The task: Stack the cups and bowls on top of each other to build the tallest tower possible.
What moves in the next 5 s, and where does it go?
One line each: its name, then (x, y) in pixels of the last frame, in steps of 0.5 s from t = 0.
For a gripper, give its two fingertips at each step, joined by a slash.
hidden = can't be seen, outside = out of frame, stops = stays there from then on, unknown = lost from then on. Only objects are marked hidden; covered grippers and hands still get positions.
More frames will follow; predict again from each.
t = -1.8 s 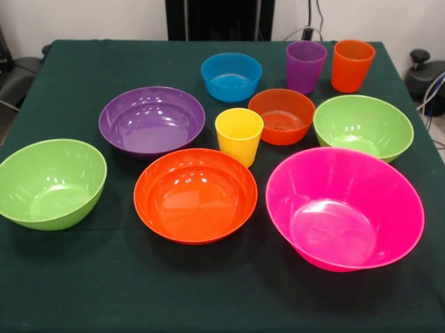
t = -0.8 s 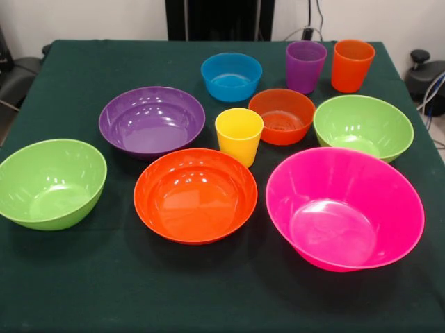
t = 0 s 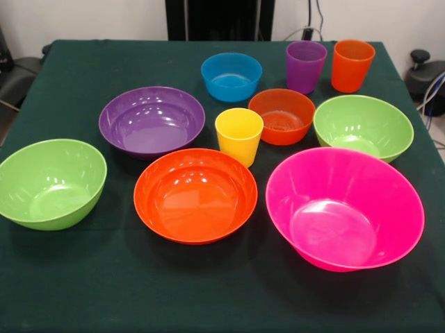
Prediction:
robot gripper: outside outside (305, 7)/(337, 8) (302, 13)/(333, 14) (297, 23)/(327, 24) (293, 29)/(323, 31) (292, 29)/(322, 31) (290, 18)/(322, 19) (290, 6)/(322, 8) outside outside

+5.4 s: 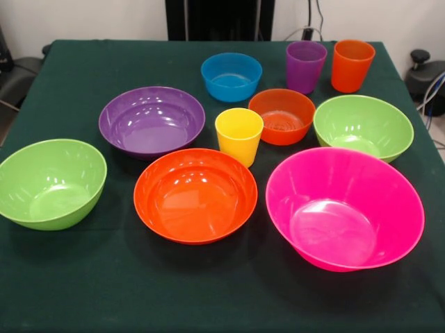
robot gripper: outside outside outside outside outside (296, 17)/(325, 19) (292, 21)/(321, 24) (288, 27)/(316, 31) (287, 38)/(315, 40) (286, 44)/(314, 46) (285, 46)/(314, 48)

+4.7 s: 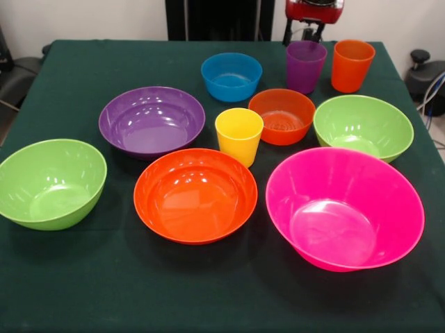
robot gripper: (286, 45)/(314, 47) (285, 46)/(314, 48) (284, 46)/(314, 49) (287, 51)/(317, 53) (287, 53)/(317, 56) (287, 53)/(317, 56) (289, 52)/(319, 54) (296, 45)/(326, 46) (301, 39)/(331, 42) stops

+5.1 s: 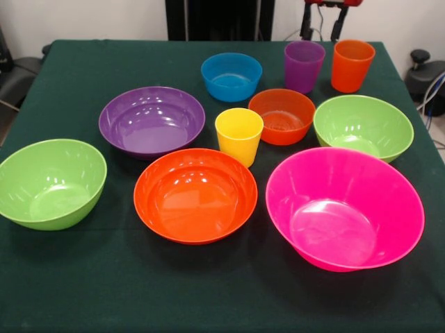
robot gripper: (304, 37)/(334, 42) (304, 27)/(333, 30) (301, 12)/(330, 15) (301, 10)/(330, 12) (300, 11)/(328, 13) (294, 12)/(322, 15) (290, 16)/(317, 19) (288, 17)/(314, 19) (289, 16)/(314, 17) (284, 16)/(310, 17) (277, 8)/(301, 10)

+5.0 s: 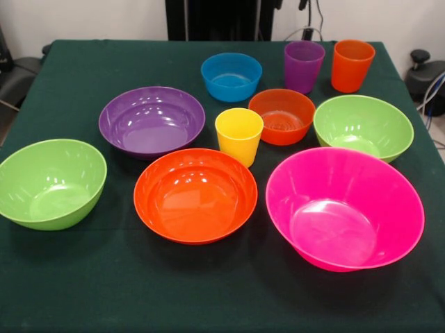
purple cup: (303, 66) (303, 66) (303, 66) (303, 66) (303, 66) (303, 66) (303, 66) (307, 69) (317, 75) (325, 84) (329, 94)
robot gripper: (277, 8)/(301, 10) (270, 1)/(296, 3) (269, 0)/(294, 1) (268, 1)/(293, 3) (271, 16)/(296, 18) (275, 30)/(301, 33) (282, 42)/(310, 45) (291, 53)/(321, 55) (298, 63)/(329, 66) (308, 69)/(337, 72) (319, 63)/(350, 65)

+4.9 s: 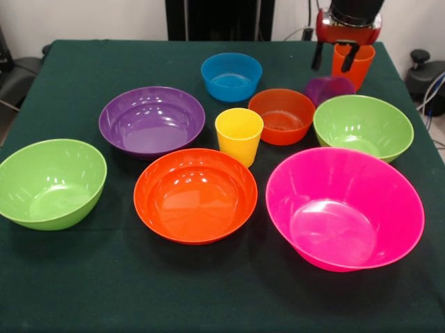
robot gripper: (315, 69)/(345, 71) (330, 49)/(361, 51) (337, 41)/(368, 44) (342, 39)/(374, 42) (347, 40)/(379, 43) (355, 57)/(387, 60) (360, 94)/(394, 96) (363, 116)/(396, 118) (364, 122)/(397, 124) (376, 118)/(411, 120) (392, 110)/(429, 113)

